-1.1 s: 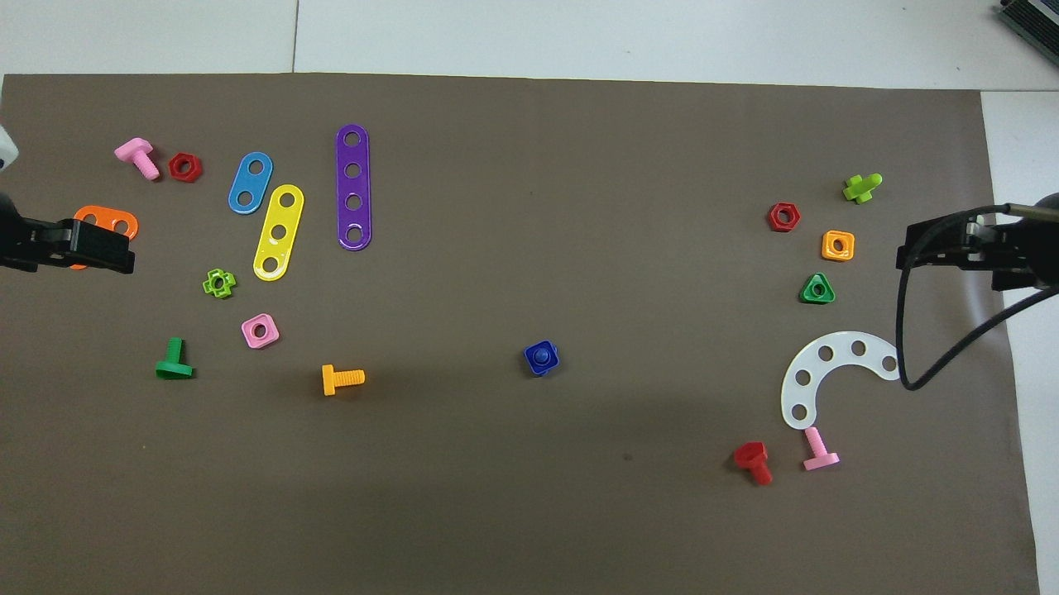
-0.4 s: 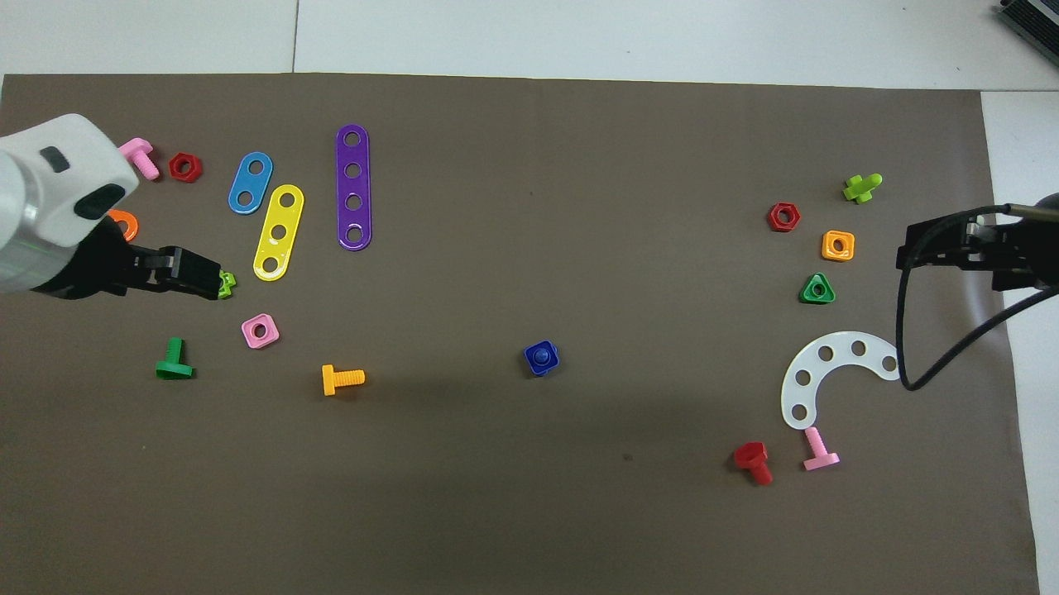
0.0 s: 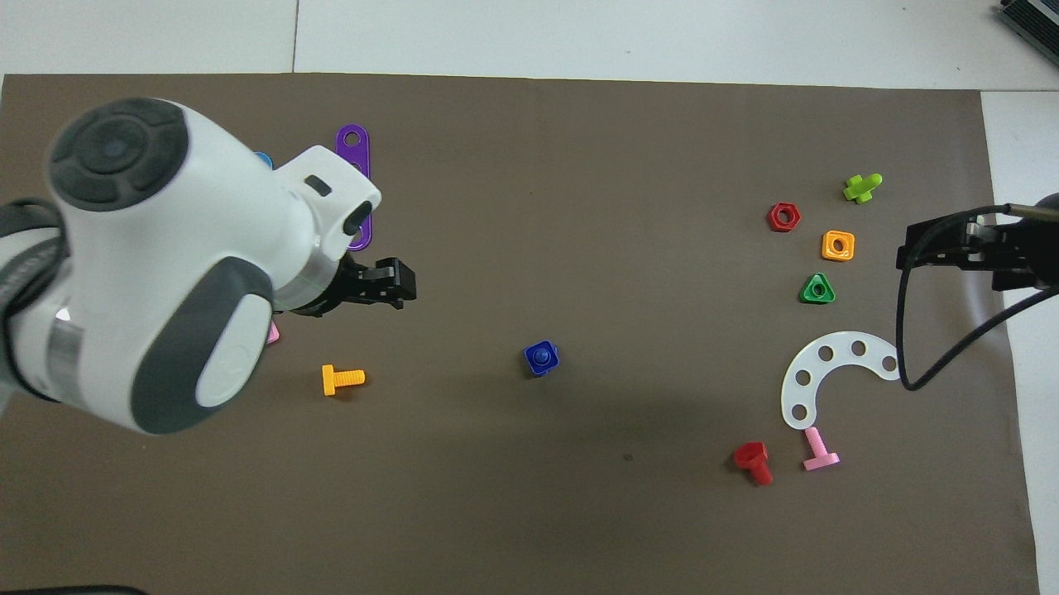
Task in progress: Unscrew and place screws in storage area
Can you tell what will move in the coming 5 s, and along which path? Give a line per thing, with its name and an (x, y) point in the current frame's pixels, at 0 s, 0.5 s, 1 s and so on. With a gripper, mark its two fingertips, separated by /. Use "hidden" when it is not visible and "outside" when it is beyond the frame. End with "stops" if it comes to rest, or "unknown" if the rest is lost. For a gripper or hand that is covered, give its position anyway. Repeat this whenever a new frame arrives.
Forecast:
blue square nut: (541, 355) (541, 355) (541, 355) (541, 355) (540, 353) (537, 342) (436, 275) (375, 276) (344, 307) stops
robot's left gripper: (386, 298)/(312, 305) (522, 294)/(466, 317) (552, 309)/(509, 332) (556, 333)/(519, 351) (549, 338)/(524, 351) (540, 312)/(514, 325) (439, 254)/(409, 265) (359, 270)/(331, 267) (362, 300)/(316, 290) (259, 268)/(196, 261) (138, 282)/(61, 279)
robot's right gripper: (995, 277)/(905, 258) (995, 277)/(905, 258) (995, 277)/(905, 258) (995, 277)/(905, 258) (995, 277)/(905, 258) (987, 277)/(896, 259) (988, 276)/(896, 261) (856, 269)/(773, 263) (677, 300)/(604, 297) (582, 314)/(523, 311) (567, 344)/(522, 344)

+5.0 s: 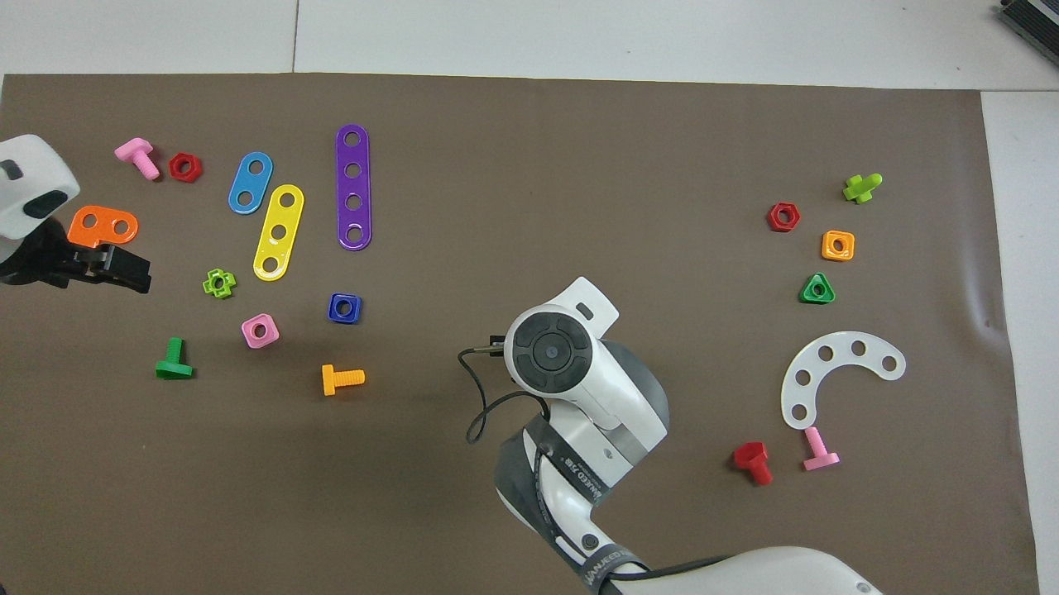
blue triangular-head screw: hidden hidden hidden hidden (617, 309) (670, 301) (761, 288) stops
robot's left gripper: (140, 282)/(63, 278) (62, 299)/outside (102, 297)/(12, 292) (79, 320)/outside (70, 337)/outside (82, 316)/outside (91, 312)/(0, 307) (94, 329)/(5, 324) (95, 341)/(7, 337) stops
robot's right gripper: (567, 344)/(522, 344) (563, 345)/(528, 344) (559, 344)/(531, 344) (551, 343)/(539, 343) (615, 300)/(603, 298) (742, 271)/(729, 269) (776, 275)/(764, 274) (785, 278)/(751, 275) (852, 240)/(788, 232) (962, 233)/(877, 220) (1000, 262)/(906, 249)

